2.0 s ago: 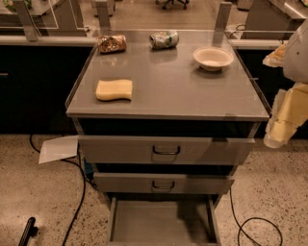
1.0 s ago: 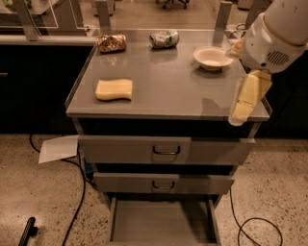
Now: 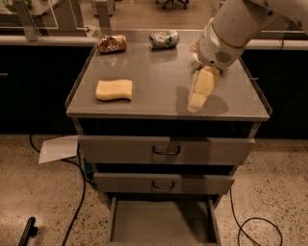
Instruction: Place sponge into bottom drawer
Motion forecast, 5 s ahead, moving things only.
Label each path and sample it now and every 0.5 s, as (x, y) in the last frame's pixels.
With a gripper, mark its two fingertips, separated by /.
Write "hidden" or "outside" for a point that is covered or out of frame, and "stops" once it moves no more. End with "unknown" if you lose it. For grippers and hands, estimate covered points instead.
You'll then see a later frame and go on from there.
robot gripper: (193, 109)/(190, 49) (176, 107)/(176, 49) (168, 105)/(172, 50) (164, 107)/(169, 53) (145, 108)/(151, 58) (133, 108)/(136, 58) (122, 110)/(121, 61) (117, 113)/(115, 67) (119, 116)/(116, 75) (118, 116)/(115, 79) (118, 116)/(115, 82)

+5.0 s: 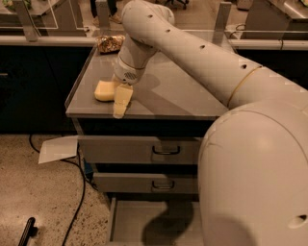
yellow sponge: (113, 91) (113, 96) (113, 100) (118, 102) (123, 104) (128, 114) (133, 140) (136, 147) (145, 165) (159, 188) (172, 206)
robot gripper: (118, 116)/(115, 82) (117, 114)/(115, 86) (116, 112)/(115, 91) (118, 115)/(122, 94) (120, 118)/(129, 98) (122, 129)/(135, 109) (127, 155)/(141, 136) (129, 161)/(143, 142) (136, 178)/(152, 160) (150, 200)/(167, 178) (162, 217)/(180, 197)

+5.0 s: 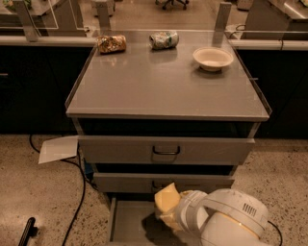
yellow sponge: (172, 206) (174, 207) (181, 210) (187, 213) (188, 217) (186, 219) (183, 221) (184, 218) (188, 213) (186, 215) (182, 220)
robot gripper: (162, 217)/(180, 197) (163, 217)/(182, 198) (172, 218)/(188, 202) (178, 220)/(193, 206) (179, 222)/(192, 212) (177, 224)/(191, 214) (174, 224)/(187, 217) (176, 221)/(187, 214) (180, 215)/(191, 210) (178, 215)/(190, 212) (174, 220)/(186, 217)

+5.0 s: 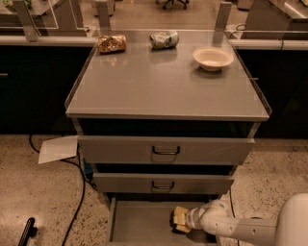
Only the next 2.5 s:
yellow sponge: (182, 220) (180, 223) (178, 225) (180, 226) (180, 228) (180, 229)
robot gripper: (174, 220)/(186, 217) (172, 223)/(185, 220) (170, 225)/(182, 222) (172, 225)/(183, 223) (167, 225)/(188, 223) (163, 225)/(192, 223)

